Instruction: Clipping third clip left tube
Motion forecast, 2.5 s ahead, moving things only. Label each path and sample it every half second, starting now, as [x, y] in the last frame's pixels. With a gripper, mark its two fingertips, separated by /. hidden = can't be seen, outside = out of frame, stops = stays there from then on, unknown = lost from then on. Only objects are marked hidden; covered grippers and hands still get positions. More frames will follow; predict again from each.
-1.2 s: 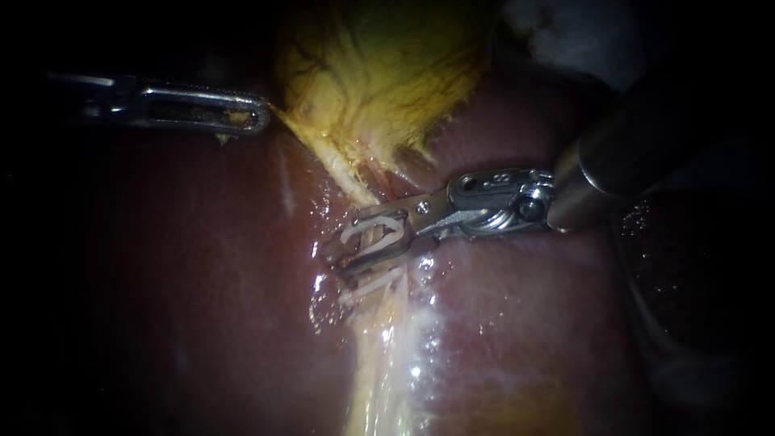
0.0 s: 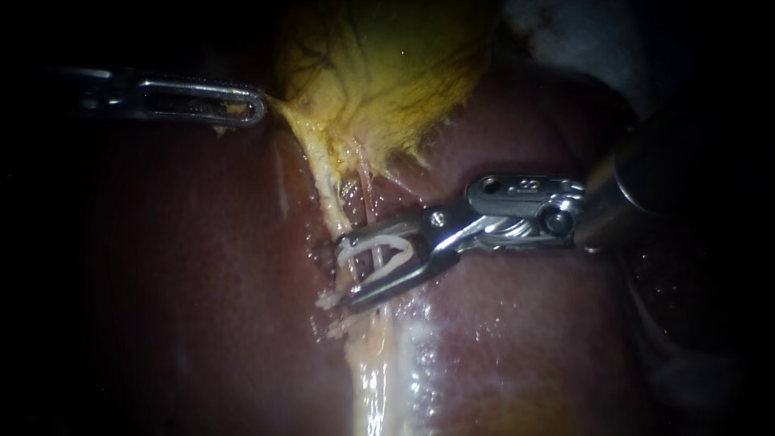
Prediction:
white surgical clip: [377, 258] [386, 257] [395, 256] [373, 262] [337, 271] [322, 237]
right gripper: [335, 242]/[345, 304] [348, 244]/[357, 299] [360, 246]/[369, 293] [337, 252]/[347, 297] [298, 258]/[309, 303] [283, 226]/[289, 264]

